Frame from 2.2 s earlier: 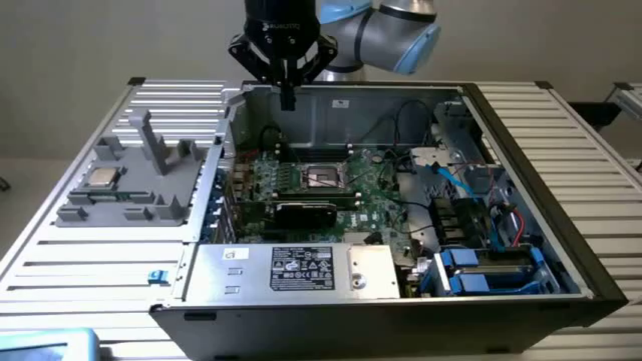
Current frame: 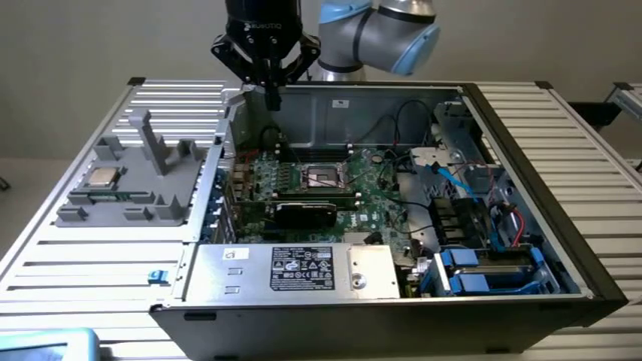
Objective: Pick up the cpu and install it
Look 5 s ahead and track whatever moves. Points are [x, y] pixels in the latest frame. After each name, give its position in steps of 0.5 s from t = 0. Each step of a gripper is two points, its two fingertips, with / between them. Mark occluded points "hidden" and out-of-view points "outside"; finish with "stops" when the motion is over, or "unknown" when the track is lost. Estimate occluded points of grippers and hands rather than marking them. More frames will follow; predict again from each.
gripper: [274, 108]/[273, 108] [261, 108]/[261, 108] [246, 108]/[245, 108] [229, 108]/[228, 108] [211, 108]/[211, 108] [196, 108]/[195, 108] [178, 109]/[178, 109] [161, 109]/[161, 109] [145, 110]/[144, 110] [128, 111]/[128, 111] [111, 113]/[111, 113]

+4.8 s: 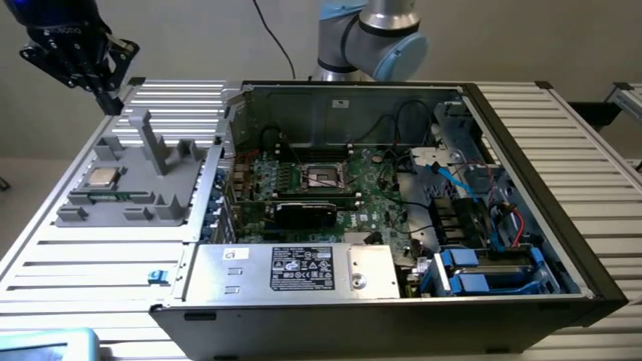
gripper: [118, 112]/[118, 112] [102, 112]/[102, 112] [94, 110]/[94, 110] [90, 107]/[89, 106] [83, 103]/[82, 103] [69, 100]/[69, 100] [62, 97]/[62, 97] [54, 94]/[54, 94] stops

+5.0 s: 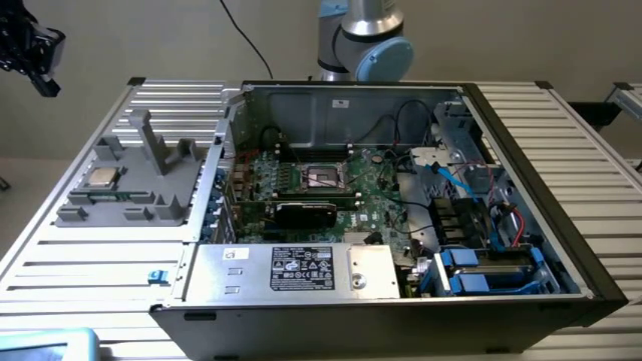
gripper: [52, 94]/[52, 94] [53, 94]/[51, 94] [61, 94]/[43, 93] [63, 94]/[41, 93] [65, 93]/[38, 93] [70, 92]/[31, 91] [73, 91]/[24, 90] [75, 95]/[26, 95] [78, 100]/[29, 100] [80, 105]/[31, 106] [80, 107]/[31, 107]

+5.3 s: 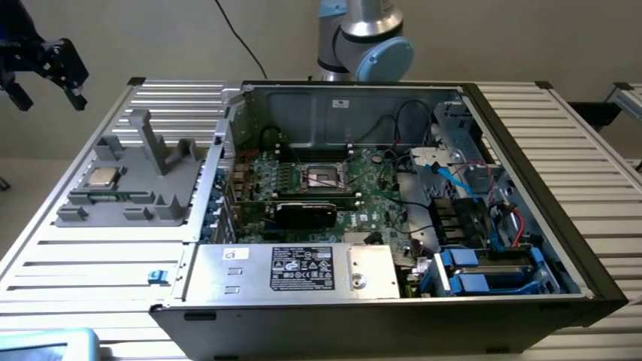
gripper: [79, 108]/[31, 108] [79, 111]/[30, 111] [83, 116]/[34, 116] [88, 121]/[40, 120] [91, 125]/[44, 125] [94, 130]/[48, 130] [96, 135]/[51, 134] [98, 140]/[53, 139] [100, 145]/[55, 144] [102, 149]/[58, 149] [104, 153]/[61, 153]

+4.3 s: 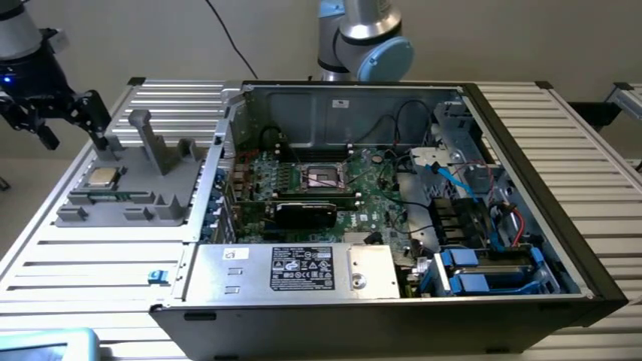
gripper: [101, 147]/[57, 147] [104, 151]/[60, 151] [106, 155]/[63, 155] [108, 159]/[65, 159] [110, 163]/[68, 162] [113, 166]/[71, 166] [115, 169]/[74, 169] [115, 170]/[74, 169] [117, 169]/[76, 169] [118, 172]/[77, 172] [119, 175]/[79, 175]

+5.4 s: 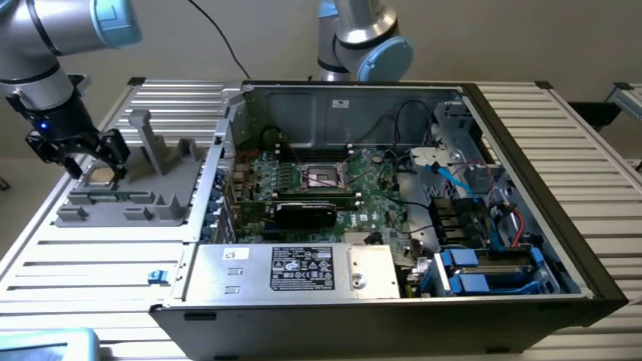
square silver CPU: [102, 176] [102, 176] [102, 176] [102, 176] [102, 176] [102, 176] [102, 176] [101, 174] [98, 169] [92, 160] [88, 154]
gripper: [120, 176]/[80, 176] [121, 177]/[82, 177] [122, 176]/[82, 176] [119, 177]/[87, 177] [119, 177]/[87, 177] [119, 177]/[87, 177] [116, 178]/[91, 178] [115, 178]/[91, 178] [112, 172]/[87, 172] [107, 163]/[81, 163] [101, 154]/[75, 154]

